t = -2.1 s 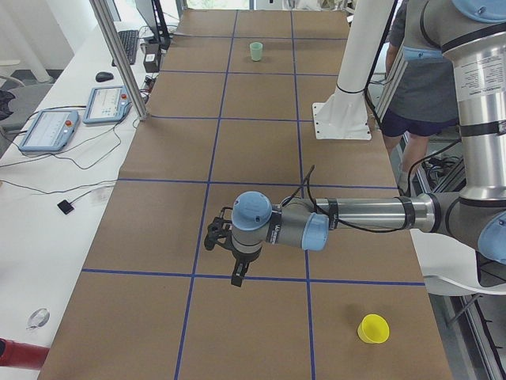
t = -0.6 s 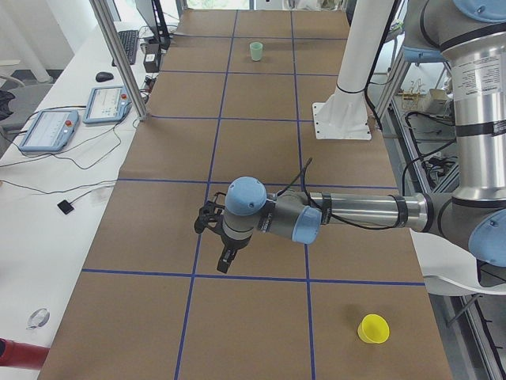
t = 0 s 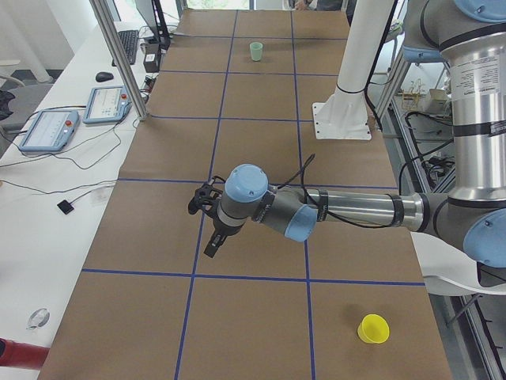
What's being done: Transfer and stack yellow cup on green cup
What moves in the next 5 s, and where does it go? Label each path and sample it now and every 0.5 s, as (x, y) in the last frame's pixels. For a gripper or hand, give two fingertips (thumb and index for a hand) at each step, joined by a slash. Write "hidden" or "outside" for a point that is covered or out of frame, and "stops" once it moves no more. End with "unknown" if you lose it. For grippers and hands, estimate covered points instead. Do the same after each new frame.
robot's left gripper: (211, 252)/(226, 228) (199, 238)/(214, 215) (183, 247)/(193, 222) (174, 268)/(175, 241) (183, 292)/(173, 270) (210, 305)/(190, 293) (247, 311)/(221, 309) (292, 304)/(263, 315) (319, 301)/(294, 322) (328, 303)/(309, 329) (335, 300)/(323, 329)

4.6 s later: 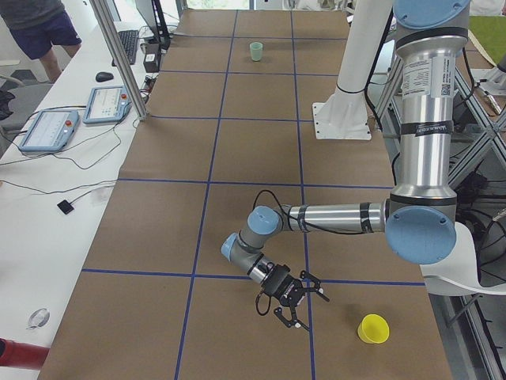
green-handled tool: hidden hidden hidden (84, 43) (85, 49) (87, 55) stops
hand on the right: outside outside outside (95, 33)/(99, 36) (94, 37)/(99, 40) (94, 41)/(99, 44) (82, 40)/(88, 41) (64, 35)/(72, 33) outside outside outside
robot's left gripper: (329, 303)/(311, 330) (335, 299)/(325, 328) (342, 302)/(336, 332) (350, 306)/(348, 337) (354, 306)/(355, 337) (359, 308)/(362, 339) (365, 309)/(369, 341) (371, 311)/(376, 342) (373, 311)/(378, 342) (371, 310)/(377, 340) (369, 309)/(375, 340)

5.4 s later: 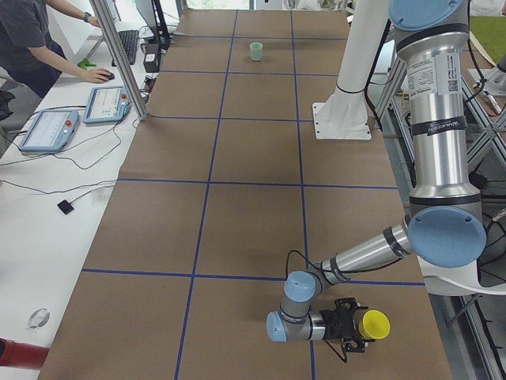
yellow cup: (374, 325) (375, 323) (376, 324) (379, 330) (382, 335) (372, 348) (360, 363) (339, 375) (309, 378) hidden hidden
hand on the right: (98, 26)/(105, 26) (117, 32)/(123, 32) (125, 37)/(131, 36) (113, 38)/(118, 36) (101, 39)/(106, 36) stops
robot's left gripper: (368, 310)/(374, 339) (369, 312)/(373, 335) (371, 312)/(374, 334) (374, 313)/(376, 335) (380, 324)/(379, 347) (383, 340)/(378, 364) (376, 358)/outside outside outside outside outside

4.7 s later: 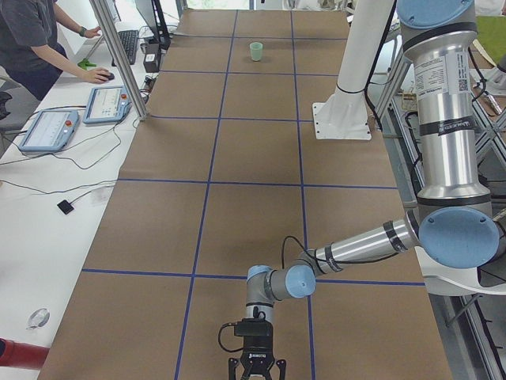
yellow cup: hidden hidden (200, 378) (185, 351) (165, 314) (145, 277) (150, 236) (156, 195) (175, 159) (197, 136) (218, 118)
hand on the right: (98, 36)/(102, 31) (99, 39)/(103, 37) (99, 43)/(105, 42) (99, 42)/(105, 41) (99, 41)/(104, 39) stops
robot's left gripper: outside outside outside outside/(172, 364) (167, 346)/(155, 324) (151, 293)/(146, 270) (149, 243)/(152, 222) (154, 205)/(163, 188) (171, 171)/(183, 159) (196, 141)/(211, 134) (221, 121)/(236, 118)
robot's right gripper: (263, 6)/(259, 1) (262, 6)/(259, 1) (262, 5)/(259, 0) (260, 4)/outside (260, 5)/outside (260, 5)/(257, 0) (260, 5)/(257, 1) (258, 2)/outside outside outside (238, 5)/(234, 6)

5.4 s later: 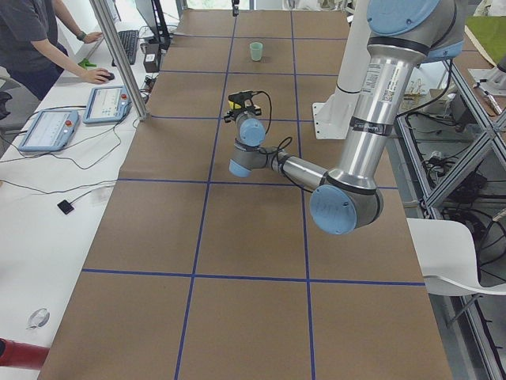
yellow cup: (236, 103) (236, 98) (236, 94) (236, 92) stops
hand on the left: (105, 72)/(111, 75) (55, 65)/(59, 71) (20, 56)/(22, 64) (15, 42)/(19, 49) (13, 38)/(18, 45) (14, 40)/(19, 47) stops
robot's left gripper: (231, 112)/(246, 109) (232, 106)/(247, 105) (229, 101)/(243, 100) (229, 99)/(244, 98) (231, 97)/(246, 97) stops
robot's right gripper: (237, 17)/(235, 19) (242, 37)/(242, 38) (247, 56)/(248, 55) (242, 65)/(245, 63) (229, 74)/(233, 70) (227, 79)/(231, 75) (231, 83)/(235, 78) (234, 85)/(237, 80) (236, 88)/(239, 83) (238, 91)/(241, 85) (241, 94)/(243, 89)

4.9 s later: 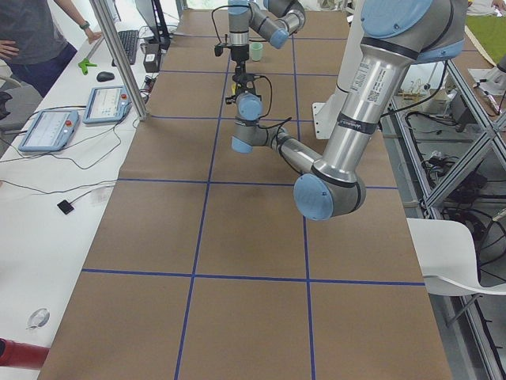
yellow cup: (240, 89) (240, 89) (240, 89) (237, 84) (234, 77) (231, 66) (227, 53) (224, 40) (227, 32) (238, 30) (247, 30)
robot's left gripper: (234, 98)/(248, 97) (234, 98)/(249, 97) (236, 97)/(252, 96) (235, 101)/(254, 100) (224, 112)/(244, 110) (205, 139)/(223, 134) (179, 179)/(197, 172) (177, 228)/(194, 215) (187, 269)/(199, 248) (199, 281)/(208, 255) (203, 280)/(211, 253)
robot's right gripper: (241, 93)/(243, 88) (242, 94)/(243, 92) (242, 93)/(242, 93) (243, 90)/(243, 90) (239, 78)/(239, 78) (227, 65)/(227, 65) (222, 50)/(222, 50) (221, 39)/(221, 38) (226, 28)/(226, 28) (237, 27)/(237, 27) (247, 30)/(246, 29)

